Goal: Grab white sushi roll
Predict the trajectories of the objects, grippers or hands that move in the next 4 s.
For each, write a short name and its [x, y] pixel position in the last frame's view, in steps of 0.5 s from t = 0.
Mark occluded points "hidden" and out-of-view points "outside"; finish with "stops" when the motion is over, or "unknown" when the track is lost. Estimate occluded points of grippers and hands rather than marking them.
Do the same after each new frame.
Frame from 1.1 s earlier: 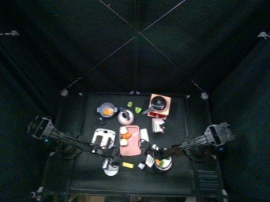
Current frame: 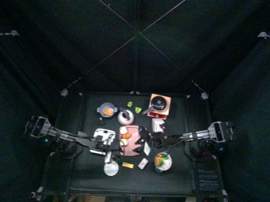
robot's left gripper: [122, 155] [111, 146] [104, 139] [101, 136] [104, 140] [104, 142] [105, 146] stops
robot's right gripper: [137, 146] [135, 140] [136, 140] [138, 141] [143, 142] [145, 149] stops

